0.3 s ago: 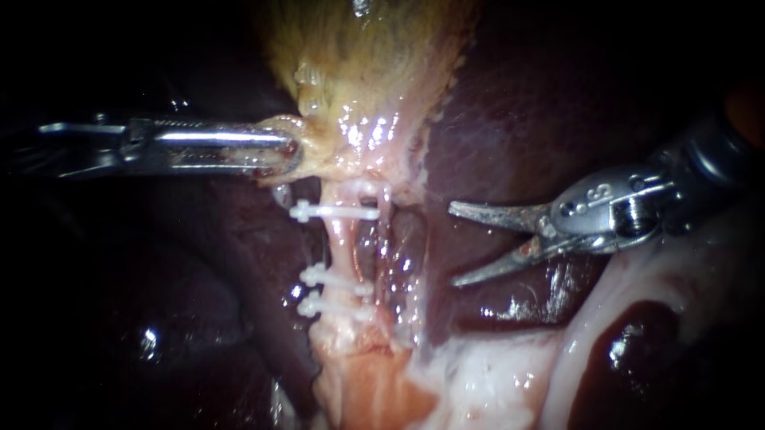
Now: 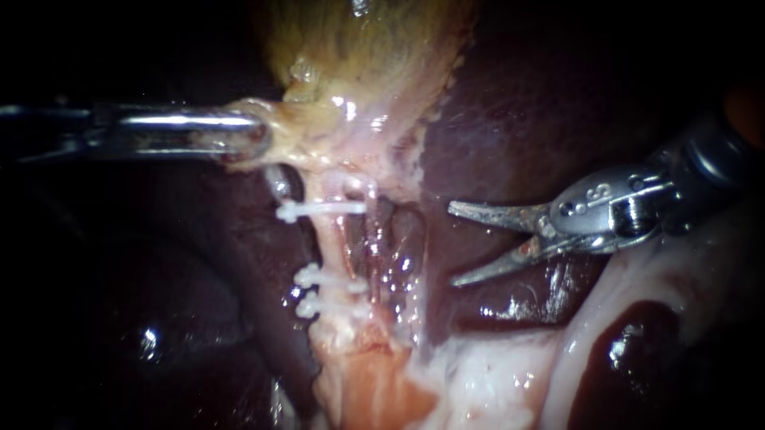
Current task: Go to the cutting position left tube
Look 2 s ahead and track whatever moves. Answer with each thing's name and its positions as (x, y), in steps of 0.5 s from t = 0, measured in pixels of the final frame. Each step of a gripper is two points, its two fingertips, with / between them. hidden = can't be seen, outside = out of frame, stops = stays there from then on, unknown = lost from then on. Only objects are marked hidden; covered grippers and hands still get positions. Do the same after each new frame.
pale tube with white clips: (333, 256) (316, 242) stops
left gripper: (268, 131)/(264, 146) (239, 111)/(235, 125) stops
right gripper: (449, 208)/(454, 284) (392, 217)/(390, 296) (336, 222)/(327, 288) (304, 220)/(281, 274) (285, 219)/(253, 265)

